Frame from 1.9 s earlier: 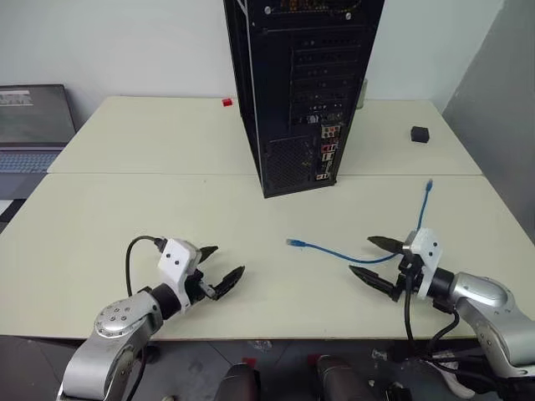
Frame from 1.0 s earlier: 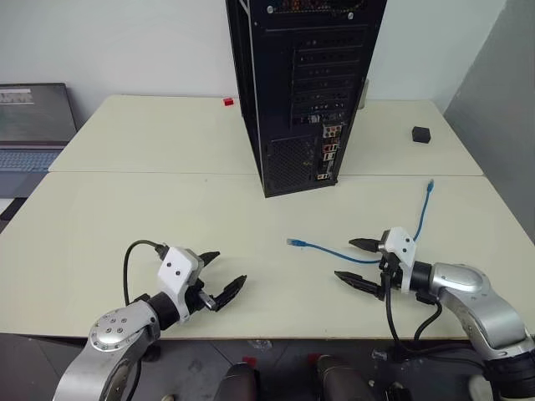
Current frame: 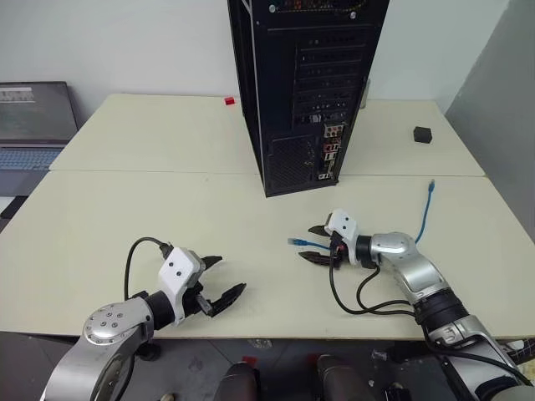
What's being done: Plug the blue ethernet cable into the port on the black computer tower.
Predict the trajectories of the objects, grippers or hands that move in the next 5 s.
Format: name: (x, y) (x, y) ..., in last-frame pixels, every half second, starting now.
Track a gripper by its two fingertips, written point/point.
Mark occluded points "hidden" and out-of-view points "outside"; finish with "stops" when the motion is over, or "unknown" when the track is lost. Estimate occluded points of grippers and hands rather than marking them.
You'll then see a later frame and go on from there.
blue ethernet cable: (376, 241) (379, 243) (374, 249) (370, 251) (369, 251) (369, 251) (369, 251) (367, 247) (363, 246) stops
left gripper: (222, 258)/(246, 284) (232, 251)/(255, 277) (251, 245)/(271, 274) (266, 243)/(280, 277) (277, 252)/(283, 271) (280, 258)/(283, 268) (281, 261)/(282, 269) (280, 254)/(280, 263) (274, 254)/(273, 262) (271, 250)/(270, 259) (269, 249)/(269, 258)
right gripper: (308, 230)/(298, 253) (311, 242)/(307, 254) (306, 255)/(305, 260) (301, 257)/(301, 262) (301, 257)/(300, 262) (301, 257)/(299, 266) (308, 245)/(306, 262) (304, 247)/(300, 264) (296, 248)/(293, 264) (283, 247)/(279, 263) (282, 249)/(277, 265)

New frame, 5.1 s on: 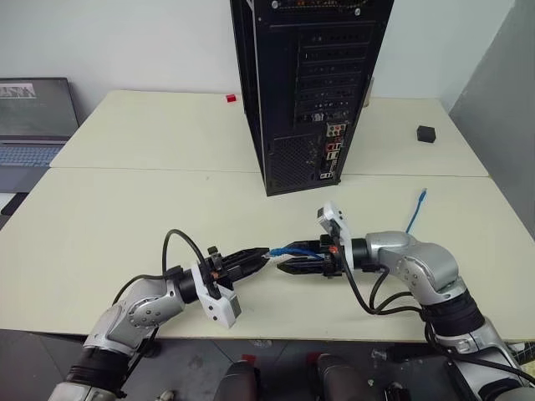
blue ethernet cable: (360, 246) (360, 247) (360, 247) (360, 248) (359, 248) (358, 250) (357, 252) (357, 253) (358, 254) (388, 230) (389, 213)
left gripper: (269, 249)/(269, 258) (270, 251)/(269, 261) (270, 251)/(269, 261) (268, 253)/(268, 261) (267, 254)/(267, 262) (267, 254)/(267, 263) (267, 255)/(267, 263) (264, 252)/(266, 268) (259, 247)/(265, 275) (253, 215)/(275, 241) (259, 189)/(289, 209)
right gripper: (282, 249)/(277, 266) (282, 244)/(278, 261) (282, 242)/(278, 261) (285, 241)/(281, 258) (289, 237)/(286, 255) (285, 245)/(282, 258) (280, 253)/(278, 262) (280, 254)/(277, 262) (281, 254)/(278, 261) (334, 194)/(331, 200) (339, 161)/(336, 166)

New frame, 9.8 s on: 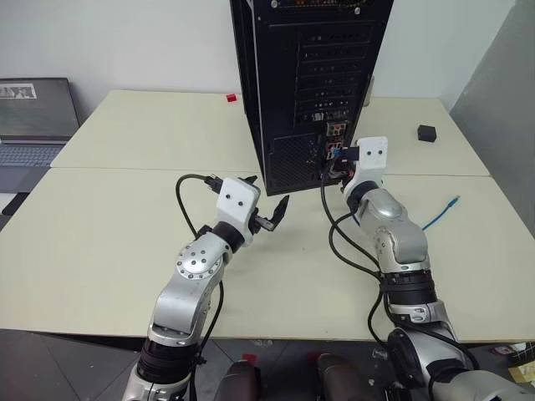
blue ethernet cable: (387, 210) (385, 209) (385, 208) (387, 209) (385, 209) (386, 208) (386, 208) (384, 206) (381, 204) (379, 203) (376, 204)
right gripper: (339, 152)/(335, 156) (334, 150)/(331, 154) (334, 150)/(331, 154) (336, 151)/(333, 155) (335, 153)/(332, 157) (336, 152)/(333, 156) (336, 150)/(332, 154) (335, 148)/(331, 152) (330, 146)/(327, 150) (327, 147)/(324, 151) (324, 148)/(321, 153)

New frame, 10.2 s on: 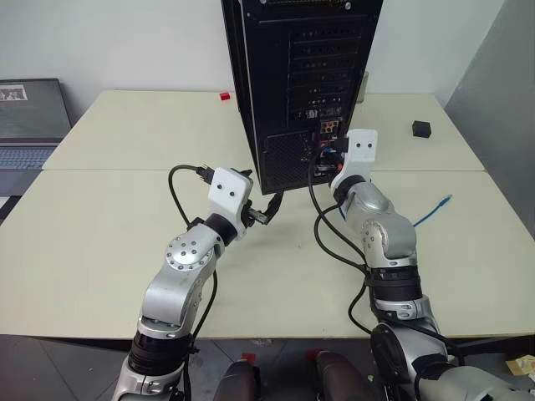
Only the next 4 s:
left gripper: (252, 171)/(283, 190) (251, 172)/(283, 190) (251, 172)/(283, 190) (251, 172)/(283, 190) (251, 172)/(283, 190) (251, 172)/(283, 190) (248, 171)/(279, 190) (244, 171)/(275, 191) (237, 170)/(268, 190)
right gripper: (329, 149)/(325, 153) (328, 149)/(324, 153) (326, 149)/(322, 153) (324, 149)/(320, 153) (320, 148)/(317, 153) (316, 148)/(313, 152) (318, 148)/(316, 157) (321, 147)/(319, 162) (327, 152)/(324, 173)

